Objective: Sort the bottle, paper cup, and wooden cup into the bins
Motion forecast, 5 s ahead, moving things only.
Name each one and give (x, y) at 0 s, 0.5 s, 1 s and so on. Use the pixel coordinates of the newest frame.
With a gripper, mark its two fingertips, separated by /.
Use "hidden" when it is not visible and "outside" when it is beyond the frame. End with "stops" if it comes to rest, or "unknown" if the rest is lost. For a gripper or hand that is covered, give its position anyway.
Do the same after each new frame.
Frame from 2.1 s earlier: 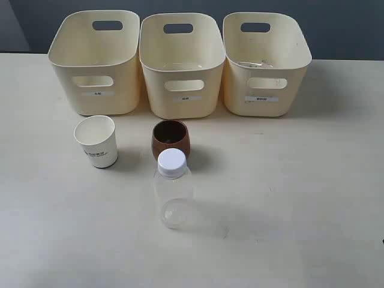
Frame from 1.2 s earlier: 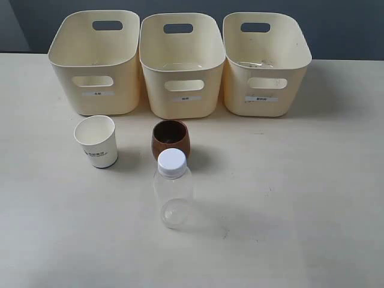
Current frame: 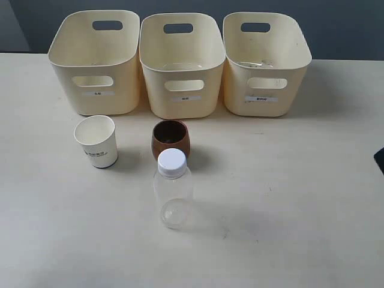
black robot gripper: outside outside outside outside (185, 94)/(191, 83) (174, 113)/(185, 98) (160, 141)/(178, 119) (154, 159)/(178, 132) (151, 167)/(176, 140) (151, 171)/(171, 145) (150, 167)/(168, 144)

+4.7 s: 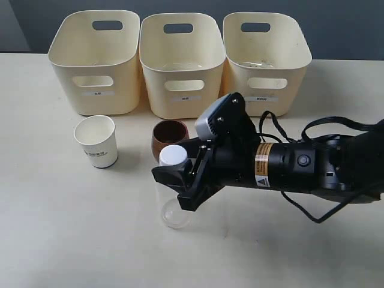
clear plastic bottle with white cap: (174, 187) (167, 182) (197, 108) (226, 45) (251, 31) (264, 35) (272, 40) (258, 48) (267, 65) (263, 69) (259, 72)
black robot gripper: (152, 172)/(170, 147) (148, 164)/(167, 142) (186, 87)/(198, 67) (218, 22)/(226, 5) (229, 9)/(245, 3) (249, 15)/(263, 9) (262, 22)/(276, 16) (250, 26)/(267, 21) (232, 36)/(251, 32) (200, 75)/(217, 75) (169, 114)/(182, 118)

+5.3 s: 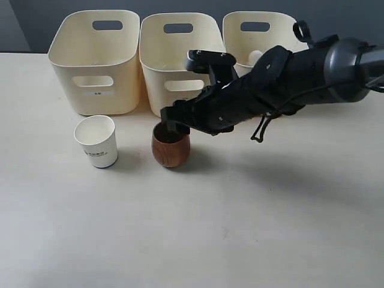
brown wooden cup: (171, 143) (171, 143) (172, 145) (147, 104) (116, 60) (92, 22) (89, 18) (93, 34) (101, 48) (115, 49) (118, 50)
black robot gripper: (171, 128)/(184, 131) (174, 136)/(183, 139) (175, 139)/(181, 142) (155, 101)/(161, 104) (126, 59)/(132, 63) (102, 22)/(107, 26) (97, 21)/(102, 25) (98, 36)/(104, 39) (98, 46)/(107, 48) (96, 44)/(114, 47) (98, 70)/(119, 70)

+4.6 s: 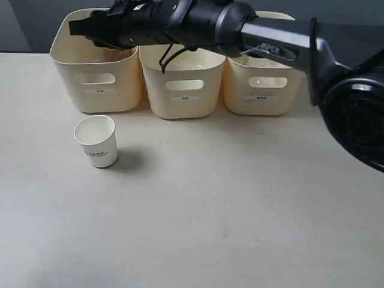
white paper cup: (97, 141) (97, 141) (97, 141) (97, 141) (97, 141) (97, 141) (97, 141) (97, 141) (103, 103) (120, 55) (168, 20)
black robot gripper: (96, 44)/(115, 47) (99, 76)/(120, 76) (101, 109)/(124, 105) (105, 127)/(127, 122) (103, 127)/(126, 123) (100, 129)/(123, 125) (100, 135)/(122, 132) (101, 139)/(122, 136) (113, 99)/(125, 97) (134, 49)/(138, 48) (177, 15)/(182, 14)

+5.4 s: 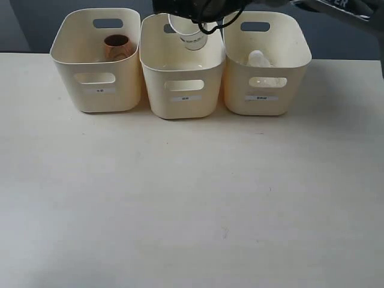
white paper cup: (190, 29) (192, 44) (193, 58) stops
black robot gripper: (196, 22)/(202, 21) (202, 27)/(211, 26) (207, 31)/(221, 31) outside outside outside outside outside outside (349, 189)/(376, 179) (334, 205)/(362, 193)

